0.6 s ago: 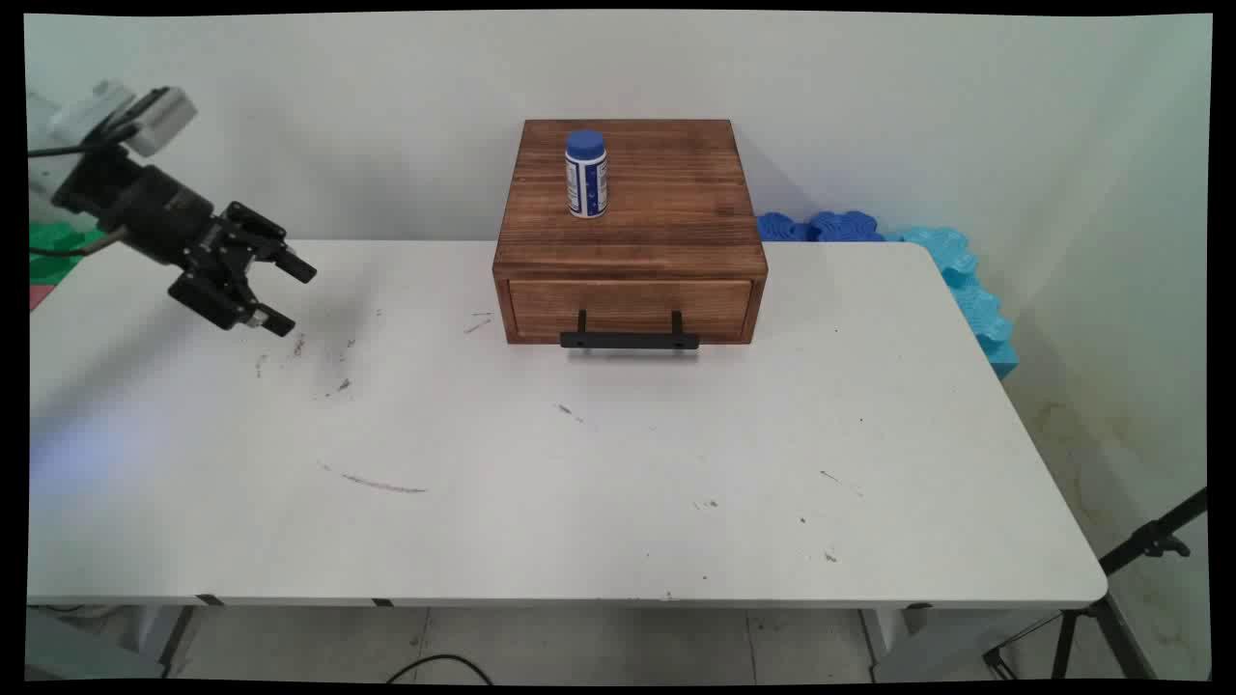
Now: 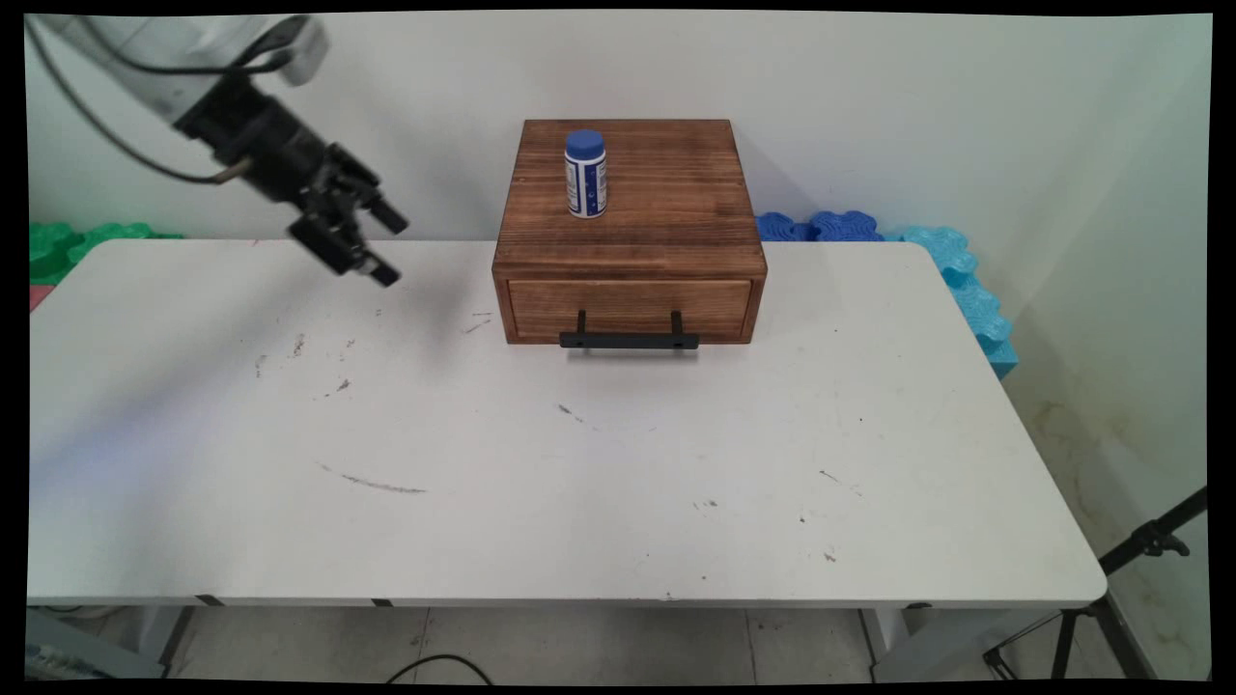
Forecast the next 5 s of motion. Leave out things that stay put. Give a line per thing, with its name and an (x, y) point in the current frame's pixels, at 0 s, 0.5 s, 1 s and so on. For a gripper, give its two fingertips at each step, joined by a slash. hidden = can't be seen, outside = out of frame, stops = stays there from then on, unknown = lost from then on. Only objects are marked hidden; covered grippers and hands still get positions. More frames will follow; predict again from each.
wooden drawer with black handle: (630, 311) (630, 311) (630, 311) (630, 311) (630, 311) (630, 311) (630, 318) (630, 329) (631, 338) (632, 349) (633, 364)
yellow toy vehicle: hidden hidden hidden hidden hidden hidden hidden (645, 293) (645, 299) (645, 316) (645, 339)
black robot gripper: (402, 228)/(392, 280) (493, 238)/(492, 293) (574, 254)/(578, 311) (613, 285)/(614, 341) (622, 310)/(628, 367) (622, 330)/(626, 389) (624, 350)/(628, 411) (620, 374)/(623, 438) (613, 397)/(615, 463) (610, 423)/(612, 492) (610, 455)/(612, 528)

